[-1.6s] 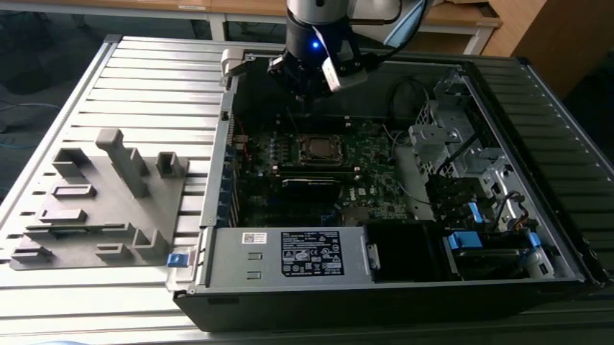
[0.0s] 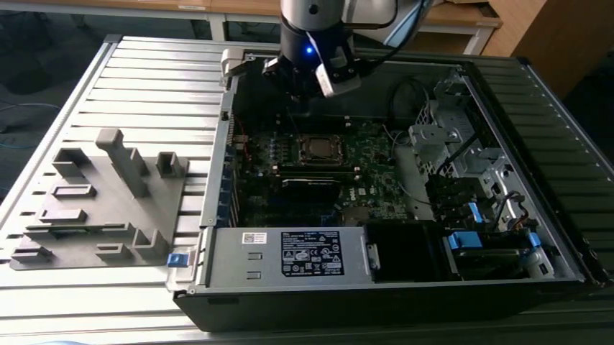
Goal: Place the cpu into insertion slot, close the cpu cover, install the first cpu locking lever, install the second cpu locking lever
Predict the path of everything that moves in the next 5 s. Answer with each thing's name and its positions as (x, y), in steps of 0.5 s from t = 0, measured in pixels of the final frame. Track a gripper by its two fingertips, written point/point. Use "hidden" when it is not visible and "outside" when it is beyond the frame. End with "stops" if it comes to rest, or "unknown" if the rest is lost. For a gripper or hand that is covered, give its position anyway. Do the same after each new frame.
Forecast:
gripper: (306, 110)/(305, 110) (301, 112)/(301, 112) (295, 114)/(295, 114) (293, 114)/(292, 114) (291, 115)/(291, 115) (290, 119)/(289, 119) stops

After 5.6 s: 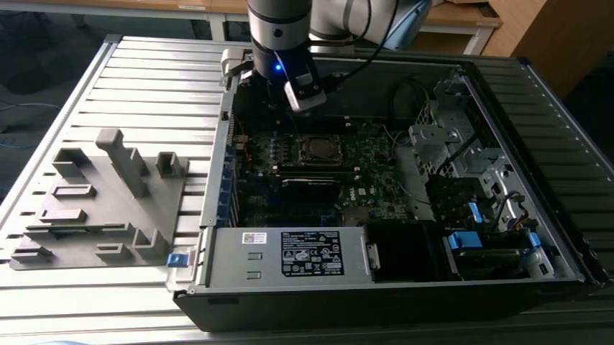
metal CPU locking lever: (293, 122) (293, 122) (293, 122) (293, 122) (293, 122) (293, 122) (293, 122) (294, 122) (297, 121) (303, 122) (311, 125)
gripper: (285, 115)/(285, 115) (285, 114)/(285, 114) (285, 114)/(285, 114) (285, 114)/(284, 114) (284, 114)/(284, 114) (284, 112)/(284, 112) (285, 111)/(284, 111) (288, 111)/(288, 111) (293, 111)/(293, 111) (300, 112)/(300, 112) (305, 112)/(304, 112)

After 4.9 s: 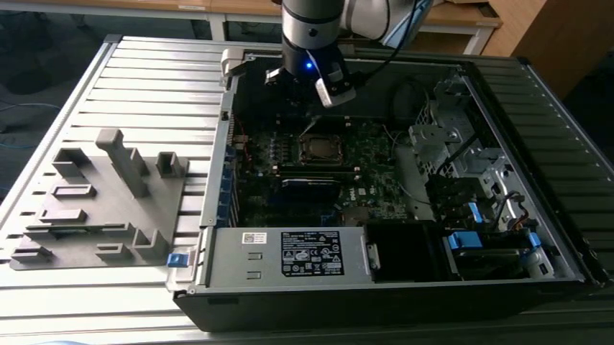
gripper: (305, 112)/(304, 112) (305, 112)/(305, 112) (305, 114)/(305, 114) (306, 117)/(306, 117) (307, 118)/(307, 118) (312, 119)/(311, 119) (317, 119)/(316, 119) stops

